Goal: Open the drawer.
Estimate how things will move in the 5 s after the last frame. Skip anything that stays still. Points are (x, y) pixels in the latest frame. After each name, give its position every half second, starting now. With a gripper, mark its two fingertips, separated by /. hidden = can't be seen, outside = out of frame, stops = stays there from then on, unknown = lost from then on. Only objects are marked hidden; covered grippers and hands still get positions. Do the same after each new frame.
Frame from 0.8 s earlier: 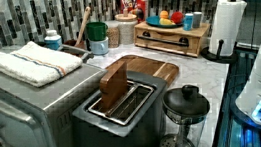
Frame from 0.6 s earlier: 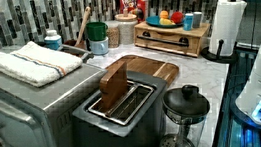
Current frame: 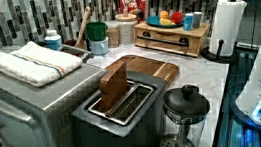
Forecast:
black robot gripper: outside outside (134, 15)/(145, 11) (140, 20)/(149, 16) (148, 26)/(156, 21) (153, 32)/(161, 26) (152, 39)/(161, 33) (152, 45)/(160, 39) (151, 48)/(160, 43) (151, 48)/(160, 42) (150, 46)/(161, 40)

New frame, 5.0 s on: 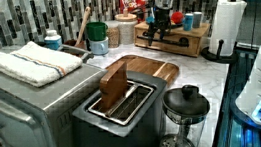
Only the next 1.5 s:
wooden drawer with black handle: (170, 38) (168, 40) (162, 46) (157, 50)
black robot gripper: (150, 46)/(161, 40) (145, 49)/(157, 43) (136, 56)/(150, 49) (129, 62)/(143, 55)

